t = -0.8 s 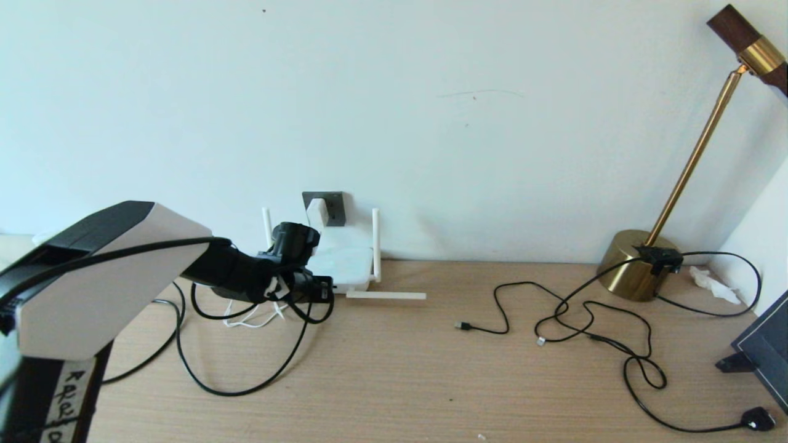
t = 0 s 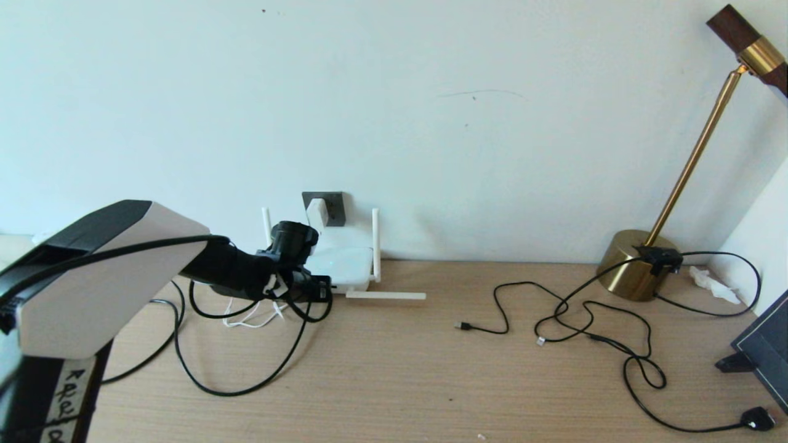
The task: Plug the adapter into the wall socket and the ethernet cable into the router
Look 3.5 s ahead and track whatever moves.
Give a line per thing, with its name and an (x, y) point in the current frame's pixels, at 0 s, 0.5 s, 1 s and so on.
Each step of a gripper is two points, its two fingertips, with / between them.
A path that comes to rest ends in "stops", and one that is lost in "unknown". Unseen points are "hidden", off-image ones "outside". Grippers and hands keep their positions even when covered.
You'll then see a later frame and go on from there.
robot's left gripper: (297, 282)/(313, 282) (295, 277)/(321, 277) (288, 258)/(325, 260) (227, 264)/(229, 264) outside outside outside outside

